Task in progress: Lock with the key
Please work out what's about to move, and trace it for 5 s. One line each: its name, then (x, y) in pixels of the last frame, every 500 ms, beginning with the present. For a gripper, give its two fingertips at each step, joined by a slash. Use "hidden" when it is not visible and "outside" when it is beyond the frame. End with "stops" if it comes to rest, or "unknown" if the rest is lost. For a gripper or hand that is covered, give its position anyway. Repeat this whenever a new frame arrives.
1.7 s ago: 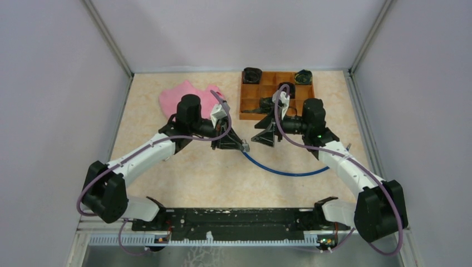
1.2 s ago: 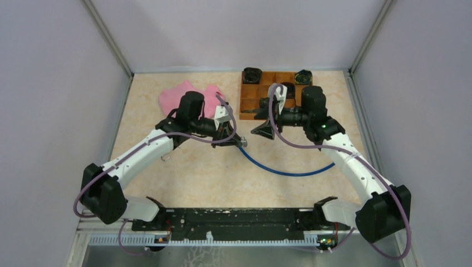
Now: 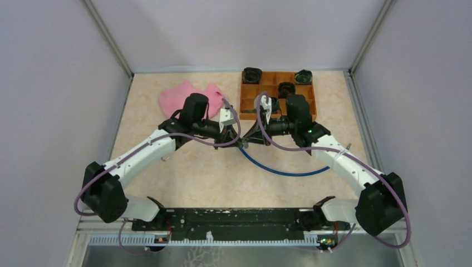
small silver padlock: (243, 145) (235, 145) (227, 145) (216, 162) stops
brass padlock: hidden hidden (168, 148) (168, 148) (168, 148) (168, 148) (168, 148) hidden hidden (193, 131) (224, 130)
small silver key: (164, 157) (164, 157) (164, 157) (164, 157) (164, 157) (164, 157) (164, 157) (164, 157) (169, 153) (186, 142) (218, 137)
robot's left gripper: (244, 144)/(244, 145) (241, 138)/(241, 147) (209, 114)/(216, 131) (180, 98)/(196, 109) (172, 102)/(191, 114) (172, 119)/(189, 131) (162, 137)/(177, 148) (163, 144)/(173, 152) (166, 147)/(170, 151) (188, 131)/(190, 136) (226, 121)/(227, 128)
robot's right gripper: (241, 139)/(241, 139) (240, 136)/(240, 135) (230, 133)/(230, 133) (210, 160)/(211, 160) (212, 160)/(214, 158) (224, 139)/(231, 130) (263, 124)/(275, 112) (263, 138)/(273, 126) (263, 139)/(273, 127) (260, 132)/(269, 120) (235, 123)/(241, 116)

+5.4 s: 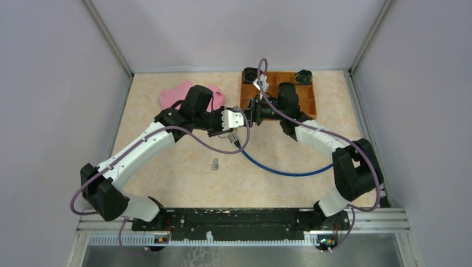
brass padlock: (231, 130) hidden (244, 117) (248, 113) (247, 117) (247, 120) (246, 127) (246, 129) (247, 129) (255, 116) (259, 114)
small silver key: (223, 136) (225, 136) hidden hidden (256, 122) (256, 125) (254, 132) (255, 134) (261, 136) (265, 123) (268, 125)
robot's left gripper: (231, 123)/(231, 130) (232, 122)/(232, 129) (228, 117)/(231, 133) (232, 117)/(234, 132) (239, 123)/(240, 130) (242, 127)/(242, 127) (238, 129)/(238, 129) (239, 132)/(239, 132) (239, 133)/(239, 133) (238, 120)/(239, 130) (247, 105)/(247, 112)
robot's right gripper: (231, 122)/(235, 119) (229, 126)/(231, 124) (240, 118)/(241, 118) (249, 115)/(250, 115) (249, 117)/(249, 117) (249, 119)/(249, 118) (251, 118)/(257, 105) (246, 136)/(248, 122) (245, 133)/(245, 132) (255, 122)/(256, 121) (261, 118)/(261, 117)

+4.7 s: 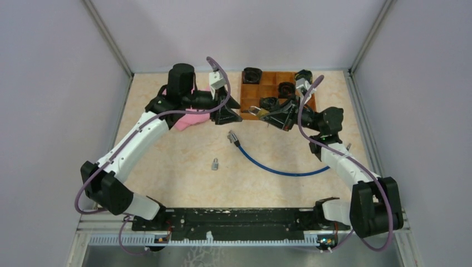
brass padlock: (257, 111) (260, 116) (260, 116) (260, 117) (259, 120) (259, 122) (259, 124) (259, 127) (259, 134) stops
small silver key: (268, 122) (269, 127) (269, 127) (269, 128) (268, 129) (268, 131) (268, 133) (268, 136) (266, 139) stops
robot's left gripper: (241, 108)/(242, 119) (250, 108)/(250, 112) (252, 113)/(251, 115) (253, 116)/(253, 116) (253, 119)/(253, 119) (254, 121)/(254, 121) (255, 125)/(255, 125) (257, 128)/(257, 128) (253, 133)/(253, 133) stops
robot's right gripper: (260, 115)/(261, 114) (261, 118)/(261, 117) (260, 119)/(261, 118) (260, 120)/(260, 119) (259, 123)/(259, 122) (259, 124)/(259, 123) (258, 127)/(258, 126) (257, 129)/(257, 125) (259, 134)/(260, 123) (261, 139)/(262, 132) (261, 139)/(261, 136)

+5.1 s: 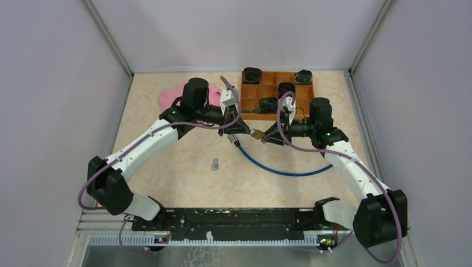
brass padlock: (257, 134) (235, 122) (219, 125) (210, 140) (204, 138) stops
small silver key: (264, 140) (260, 144) (258, 146) (258, 146) (243, 149) (211, 149) (198, 149) stops
robot's left gripper: (250, 131)/(250, 131) (223, 109)/(223, 109) (212, 120)/(212, 120) (208, 137)/(208, 137) (194, 135)/(197, 135) (172, 127)/(180, 127) (160, 117)/(169, 118) (165, 114)/(175, 116) (205, 120)/(212, 125) (226, 134)/(233, 141) (226, 136)/(233, 144)
robot's right gripper: (261, 138)/(261, 136) (263, 136)/(264, 134) (257, 142)/(258, 140) (257, 142)/(258, 140) (247, 147)/(247, 145) (212, 151)/(212, 150) (198, 151)/(200, 146) (211, 140)/(219, 125) (285, 122)/(303, 111) (329, 147)/(350, 147) (332, 158)/(350, 160)

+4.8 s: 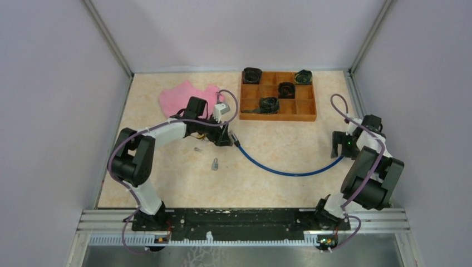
blue cable lock: (288, 174) (288, 174) (288, 174) (284, 177) (278, 181) (276, 184) (277, 185) stops
robot's left gripper: (225, 137)/(233, 144) (227, 140)/(235, 146) (236, 146)/(245, 150) (236, 139)/(246, 144) (236, 132)/(247, 138) (241, 133)/(249, 139) (242, 134)/(247, 138) (241, 134)/(250, 141) stops
robot's right gripper: (332, 156)/(351, 158) (333, 156)/(345, 157) (332, 154)/(342, 155) (321, 151)/(325, 151) (313, 151)/(315, 151) (303, 150)/(304, 150) (297, 146)/(297, 146) (312, 148)/(324, 146) (316, 158)/(326, 157) (321, 154)/(322, 154) (320, 148)/(321, 148)

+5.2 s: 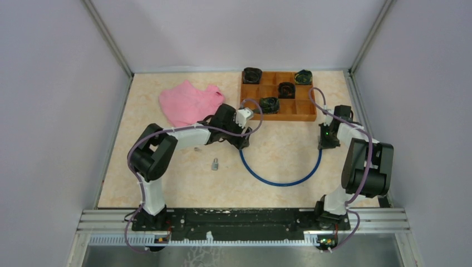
blue cable lock: (280, 184) (279, 184) (278, 184) (280, 184) (284, 180) (285, 182) (283, 188) (283, 189) (282, 189) (278, 187) (264, 188)
robot's left gripper: (238, 137)/(248, 146) (233, 140)/(242, 147) (227, 143)/(236, 150) (223, 146)/(233, 153) (228, 147)/(238, 153) (237, 146)/(246, 151) (246, 142)/(253, 148) (252, 141)/(257, 146) (254, 139)/(260, 146) (255, 141)/(258, 144) (247, 140)/(250, 143)
robot's right gripper: (320, 148)/(321, 148) (320, 147)/(321, 147) (319, 146)/(320, 146) (324, 146)/(325, 147) (332, 146)/(333, 146) (328, 145)/(329, 145) (318, 146)/(319, 146) (315, 145)/(316, 145) (313, 145)/(314, 145) (311, 144)/(312, 144) (292, 140)/(293, 140)

